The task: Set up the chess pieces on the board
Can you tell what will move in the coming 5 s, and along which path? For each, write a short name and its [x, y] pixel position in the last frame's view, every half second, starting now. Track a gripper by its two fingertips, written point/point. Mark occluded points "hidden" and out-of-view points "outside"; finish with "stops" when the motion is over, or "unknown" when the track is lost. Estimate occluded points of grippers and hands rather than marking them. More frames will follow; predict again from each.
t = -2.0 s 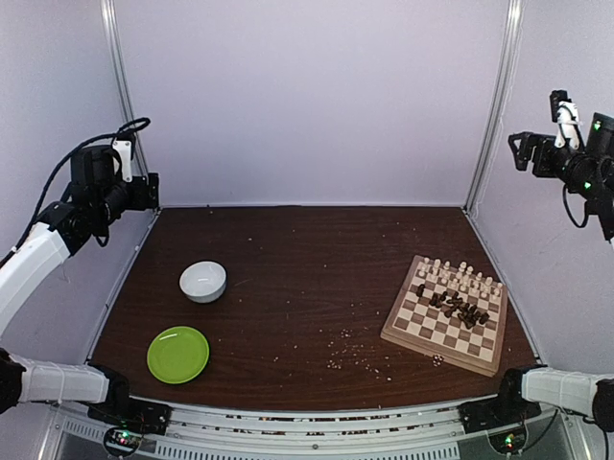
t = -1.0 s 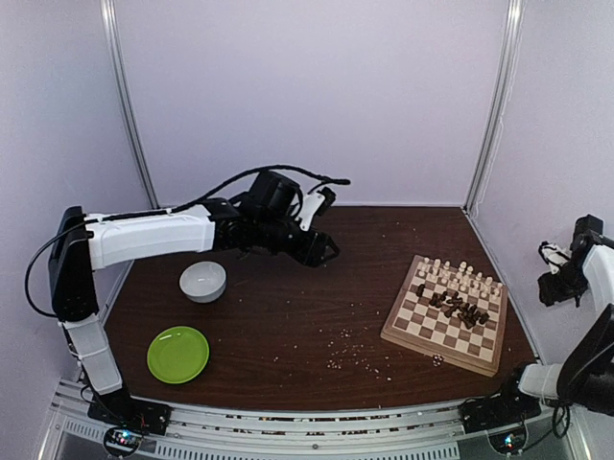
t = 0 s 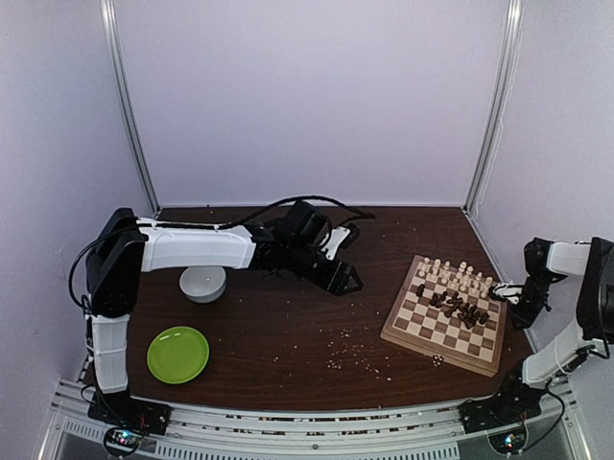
wooden chessboard: [448, 312] [445, 312] [440, 311] [434, 309] [427, 307] [427, 307] [427, 307] [427, 307] [416, 305] [396, 301] [369, 306]
dark chess knight: [420, 289] [417, 289] [412, 287] [406, 285] [398, 284] [398, 284] [398, 284] [398, 284] [386, 283] [364, 280] [331, 292]
dark chess rook: [434, 299] [431, 298] [426, 297] [420, 295] [413, 292] [413, 292] [413, 292] [413, 292] [401, 291] [379, 287] [347, 296]
dark chess pawn: [437, 304] [435, 303] [430, 301] [423, 298] [417, 296] [416, 296] [416, 296] [416, 296] [405, 294] [383, 291] [352, 299]
white chess pawn: hidden hidden hidden hidden hidden hidden hidden [477, 281] [465, 278] [444, 273] [408, 268]
robot's left gripper: [345, 280]/[361, 288] [346, 283]/[362, 291] [347, 284]/[363, 291] [340, 292]/[356, 299] [329, 293]/[345, 298] [330, 293]/[345, 298] [340, 281]/[356, 285] [347, 287]/[363, 288] [349, 288]/[365, 289] [335, 307]/[350, 308] [309, 320]/[325, 322]
robot's right gripper: [517, 328]/[522, 321] [509, 325]/[514, 318] [505, 320]/[510, 313] [487, 304]/[491, 297] [468, 290]/[472, 283] [476, 277]/[480, 273] [491, 277]/[506, 275] [490, 293]/[498, 298] [483, 299]/[488, 302] [455, 293]/[459, 295] [421, 284]/[425, 285]

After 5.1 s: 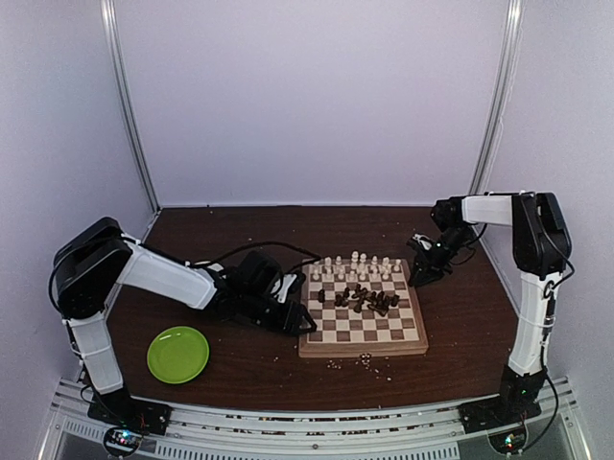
robot's left gripper: [300, 327]/[316, 329] [285, 327]/[303, 330] [277, 322]/[296, 326] [277, 321]/[296, 325] [277, 321]/[296, 325] [278, 320]/[297, 324] [278, 320]/[297, 324] stops
robot's right gripper: [410, 285]/[414, 286] [410, 269]/[419, 270] [391, 246]/[394, 244] [381, 256]/[384, 254] [380, 264]/[384, 261] [380, 268]/[385, 264] [378, 269]/[383, 266] [380, 269]/[382, 267] [386, 273]/[389, 271] stops

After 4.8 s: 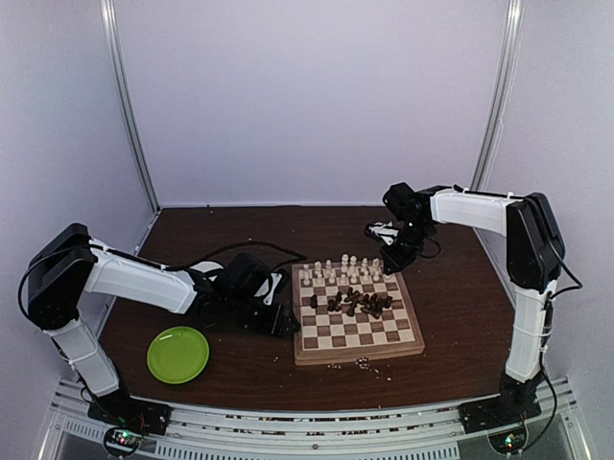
robot's left gripper: [281, 324]/[299, 328] [280, 325]/[299, 329] [287, 303]/[305, 309] [306, 287]/[320, 295] [309, 295]/[321, 302] [311, 299]/[320, 304] [313, 299]/[318, 302] [314, 299]/[317, 301] [334, 319]/[336, 321] [335, 335]/[336, 338] [331, 338]/[333, 341]
robot's right gripper: [387, 272]/[390, 270] [386, 274]/[393, 270] [399, 260]/[405, 255] [396, 268]/[402, 262] [402, 262]/[409, 256] stops

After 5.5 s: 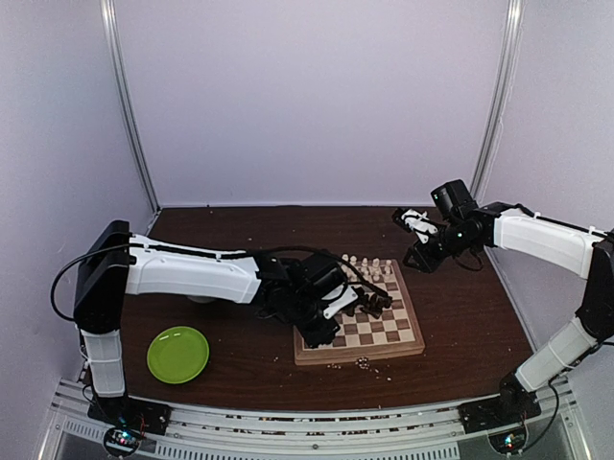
dark chess rook: hidden hidden hidden hidden [331, 305] [331, 305] [331, 305] [331, 305] [331, 305] [325, 309] [319, 313]
robot's left gripper: [329, 334]/[331, 337] [326, 335]/[328, 337] [323, 334]/[329, 341] [323, 299]/[335, 313] [326, 280]/[340, 289] [327, 292]/[338, 299] [328, 295]/[339, 302] [329, 298]/[337, 303] [331, 299]/[335, 302] [328, 302]/[332, 305] [321, 308]/[325, 311]

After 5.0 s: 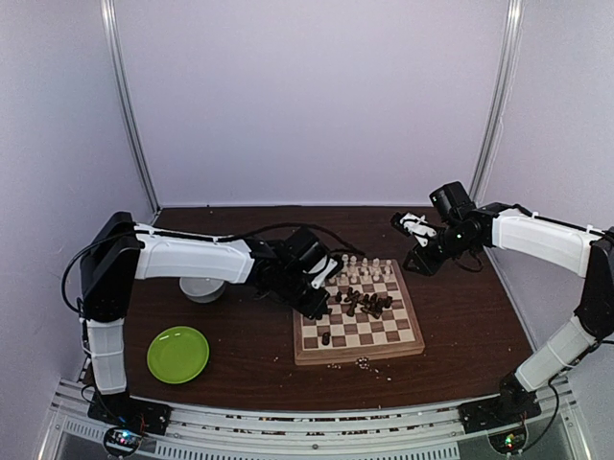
dark chess rook: [319, 313] [312, 325] [313, 337] stops
robot's left gripper: [321, 309]/[324, 311] [314, 319]/[317, 321] [315, 331]/[319, 334] [317, 335]/[320, 337] [314, 333]/[317, 336] [313, 333]/[317, 337] [308, 333]/[315, 340] [303, 302]/[316, 313] [273, 269]/[297, 273] [276, 264]/[299, 265] [276, 263]/[297, 264]
robot's right gripper: [405, 267]/[412, 259] [404, 267]/[411, 260] [404, 269]/[411, 262] [404, 269]/[411, 262] [404, 269]/[411, 262] [404, 270]/[411, 262] [404, 270]/[411, 262] [398, 271]/[407, 259] [352, 298]/[356, 285] [334, 306]/[338, 292] [331, 311]/[336, 301]

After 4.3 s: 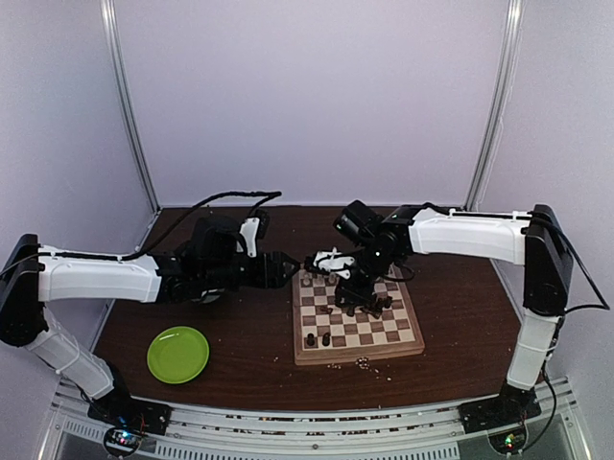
dark chess pawn: [326, 310] [326, 310] [326, 310] [326, 310] [328, 310] [335, 295] [340, 279] [340, 284] [340, 284] [340, 284] [331, 286]
robot's left gripper: [276, 264]/[299, 265] [276, 263]/[298, 264] [274, 266]/[295, 267] [272, 267]/[294, 270] [270, 266]/[292, 269] [262, 243]/[284, 246] [312, 270]/[321, 265] [338, 286]/[343, 281] [339, 283]/[344, 277] [340, 282]/[342, 279] [334, 290]/[336, 289]
robot's right gripper: [338, 305]/[343, 291] [334, 312]/[338, 301] [328, 317]/[333, 306] [327, 315]/[331, 307] [329, 313]/[331, 308] [335, 286]/[337, 282] [343, 285]/[344, 281] [342, 287]/[343, 283] [342, 288]/[343, 284] [342, 289]/[343, 285] [355, 289]/[357, 278]

